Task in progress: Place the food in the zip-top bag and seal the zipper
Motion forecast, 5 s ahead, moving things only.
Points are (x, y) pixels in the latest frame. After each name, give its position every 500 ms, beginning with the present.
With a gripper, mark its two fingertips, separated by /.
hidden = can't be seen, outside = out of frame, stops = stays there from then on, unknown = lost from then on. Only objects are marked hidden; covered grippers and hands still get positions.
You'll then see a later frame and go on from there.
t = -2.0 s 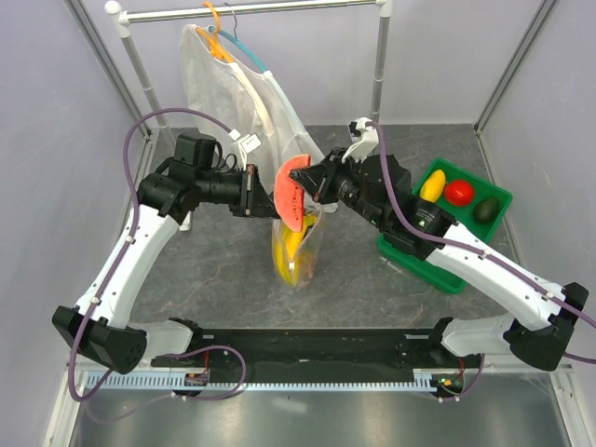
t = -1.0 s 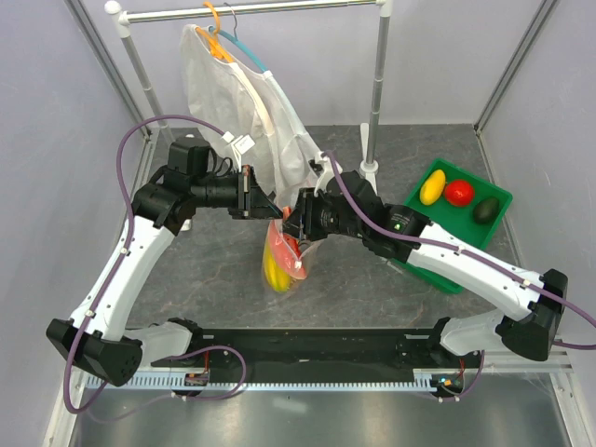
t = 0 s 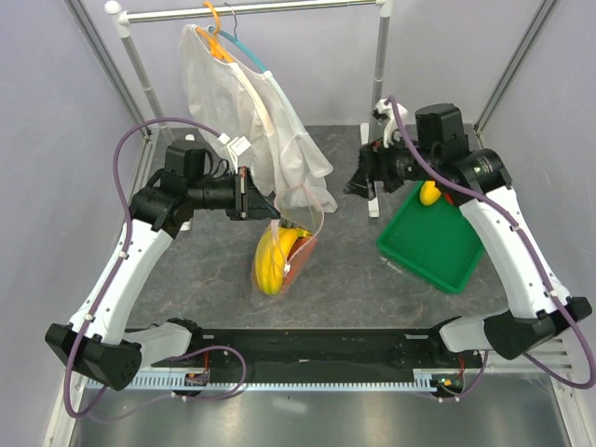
dark green avocado: hidden (485, 210) (485, 210) (485, 210) (485, 210) (479, 214) (478, 203) (366, 152) (305, 191) (292, 224) (301, 253)
robot's right gripper: (346, 188)/(366, 176) (431, 184)/(455, 182) (464, 210)/(490, 199) (477, 216)/(501, 201) (470, 218)/(493, 205) (463, 236)/(483, 224) (466, 219)/(482, 211) (370, 177)/(381, 160) (306, 214)/(310, 195) (289, 238)/(297, 220) (290, 238)/(299, 207)

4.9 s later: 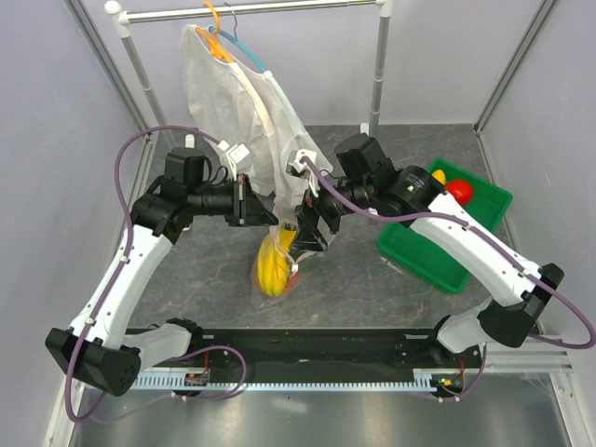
dark green avocado: (301, 251) (302, 259) (302, 260) (303, 260) (303, 260) (303, 260) (303, 260) (304, 260) (302, 263) stops
red tomato: (458, 193) (458, 193) (458, 193) (458, 193) (458, 193) (457, 193) (382, 173) (313, 201) (294, 235) (291, 244) (289, 247)
robot's right gripper: (291, 246)/(299, 217) (378, 174)/(401, 162) (453, 191)/(480, 190) (449, 188)/(477, 188) (445, 197)/(472, 198) (446, 197)/(469, 198) (385, 162)/(402, 154) (305, 219)/(312, 195) (294, 256)/(297, 224) (323, 211)/(336, 193) (318, 232)/(327, 218)

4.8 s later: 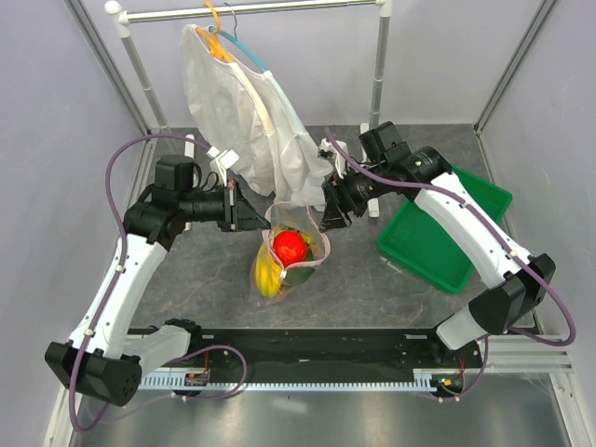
watermelon slice: (290, 266) (290, 266) (302, 248) (314, 251) stops
clear zip-top bag: (290, 250) (290, 250) (290, 240) stops
bunch of yellow bananas: (275, 263) (275, 263) (282, 242) (290, 243) stops
red tomato: (290, 247) (289, 249) (284, 251) (282, 256) (284, 260) stops
yellow mango: hidden hidden hidden hidden hidden hidden (432, 187) (432, 187) (438, 190) (443, 192) (397, 155)
robot's left gripper: (270, 225)/(270, 225) (270, 225)/(270, 225) (258, 212)/(258, 212) (259, 236)/(259, 236) (261, 218)/(261, 218) (265, 222)/(265, 222) stops
robot's right gripper: (320, 229)/(329, 216) (319, 244)/(326, 231) (317, 224)/(317, 224) (316, 237)/(316, 237) (324, 221)/(324, 221) (341, 191)/(354, 187) (414, 184)/(440, 185) (426, 187)/(451, 193) (425, 185)/(449, 193) (431, 187)/(448, 194) (419, 153)/(432, 158)

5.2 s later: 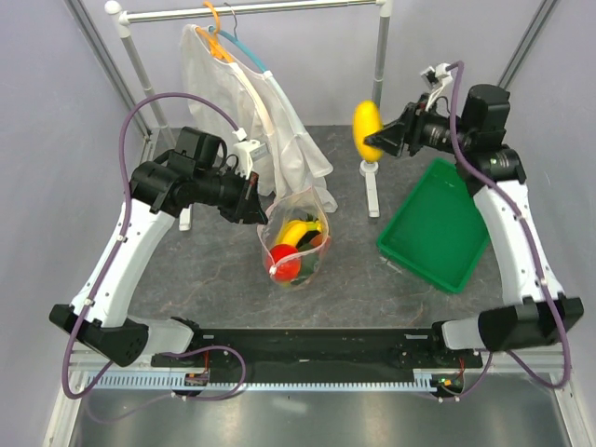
watermelon slice: (311, 250) (311, 250) (311, 250) (311, 250) (311, 250) (312, 254) hidden hidden (298, 300) (297, 298) (294, 294)
clear zip-top bag: (293, 238) (293, 238) (293, 238) (295, 238) (296, 239) (295, 241) (295, 243) (297, 255) (298, 265) (297, 266) (291, 266)
bunch of yellow bananas: (293, 244) (293, 244) (293, 244) (293, 244) (293, 244) (289, 247) (288, 250) (287, 281) (292, 289) (290, 290) (287, 288)
red tomato: (283, 262) (283, 261) (283, 261) (283, 261) (283, 261) (281, 265) (289, 268) (311, 282) (316, 276) (312, 276) (307, 273)
yellow mango: (367, 130) (291, 194) (288, 223) (304, 232) (305, 231) (304, 235) (304, 235) (295, 242) (289, 245) (278, 250) hidden
robot's left gripper: (268, 220)/(268, 220) (267, 219)/(267, 219) (267, 218)/(267, 218) (268, 218)/(268, 218) (272, 220)/(272, 220) (271, 222)/(271, 222) (275, 232)/(275, 232) (288, 258)/(288, 259) (267, 221)/(272, 260) (286, 233)/(280, 272) (298, 258)/(296, 270)
robot's right gripper: (370, 138)/(381, 131) (299, 208)/(297, 182) (300, 234)/(291, 201) (300, 211)/(311, 173) (322, 219)/(337, 205) (315, 229)/(327, 215) (319, 224)/(319, 224) (308, 216)/(308, 216) (295, 216)/(295, 216) (285, 214)/(285, 214) (276, 220)/(276, 220)

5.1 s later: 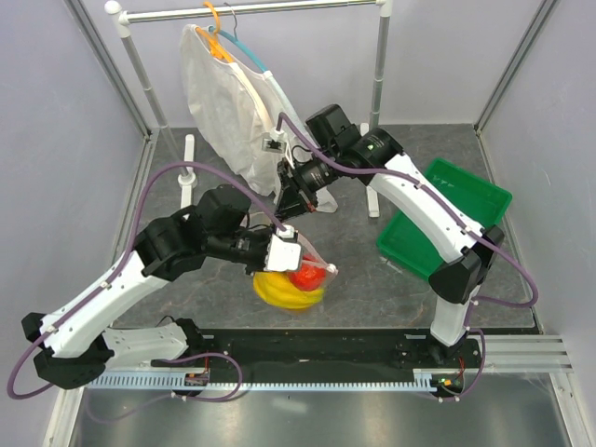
watermelon slice: (293, 293) (290, 286) (290, 283) (290, 283) (290, 283) (290, 283) (295, 282) (302, 280) (309, 277) (314, 275) (319, 275)
clear zip-top bag: (290, 265) (279, 263) (276, 259) (275, 258) (274, 257) (275, 257) (280, 259) (283, 261) (286, 261) (289, 262) (294, 263)
bunch of yellow bananas: (286, 288) (280, 284) (279, 280) (279, 279) (279, 279) (280, 279) (284, 278) (289, 279) (294, 280) (298, 280) (303, 281)
red tomato: (306, 272) (295, 260) (292, 251) (291, 251) (289, 250) (288, 250) (290, 250) stops
robot's left gripper: (298, 261)/(298, 262) (284, 252)/(284, 252) (282, 246)/(282, 246) (283, 247)/(283, 247) (282, 251)/(282, 251) (281, 246)/(284, 255) (300, 222)/(303, 240) (311, 223)/(314, 240) (315, 224)/(317, 238) (314, 232)/(314, 233) (301, 233)/(301, 234)
robot's right gripper: (273, 221)/(273, 221) (283, 187)/(287, 168) (341, 236)/(347, 208) (313, 249)/(316, 223) (305, 245)/(308, 223) (305, 238)/(305, 238) (310, 237)/(310, 237) (311, 237)/(311, 237) (311, 238)/(311, 238) stops

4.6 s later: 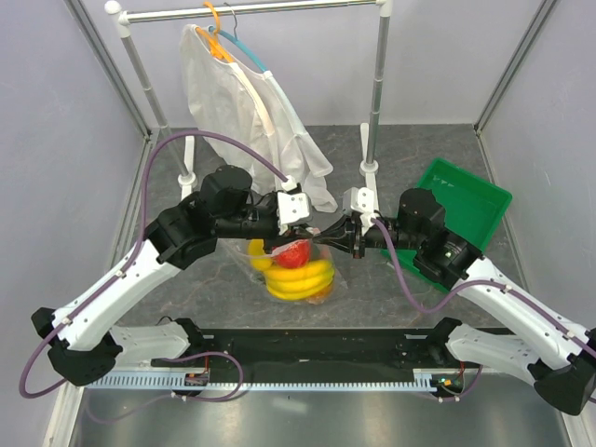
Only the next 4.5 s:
watermelon slice: (315, 275) (319, 274) (321, 270) (324, 266) (327, 267) (328, 267) (328, 268) (328, 269) (325, 266) (318, 233)
clear zip-top bag: (290, 263) (295, 263) (299, 260) (303, 257) (305, 258) (305, 258) (304, 259) (303, 262) (301, 253) (297, 218)
bunch of yellow bananas: (299, 280) (303, 279) (306, 273) (309, 269) (312, 270) (313, 271) (313, 272) (313, 274) (311, 267) (304, 233)
dark green avocado: (312, 255) (316, 254) (319, 249) (324, 245) (327, 246) (327, 247) (327, 249) (327, 251) hidden hidden
red tomato: (292, 251) (295, 249) (299, 244) (303, 240) (307, 240) (309, 241) (308, 243) (307, 248) (307, 238) (306, 201)
yellow mango: (261, 252) (265, 253) (268, 248) (272, 243) (276, 243) (277, 244) (277, 246) (277, 251) (276, 243) (275, 207)
robot's left gripper: (312, 232)/(312, 233) (297, 231)/(297, 233) (278, 229)/(278, 230) (252, 232)/(253, 233) (234, 231)/(234, 232) (227, 223)/(233, 240) (255, 217)/(260, 237) (282, 237)/(283, 246) (285, 241)/(285, 241) (290, 185)/(290, 185)
robot's right gripper: (313, 238)/(313, 238) (318, 238)/(318, 238) (327, 234)/(327, 234) (335, 230)/(335, 230) (340, 230)/(340, 230) (339, 231)/(339, 231) (337, 233)/(337, 233) (337, 236)/(337, 236) (338, 253)/(345, 217) (339, 229)/(354, 195)

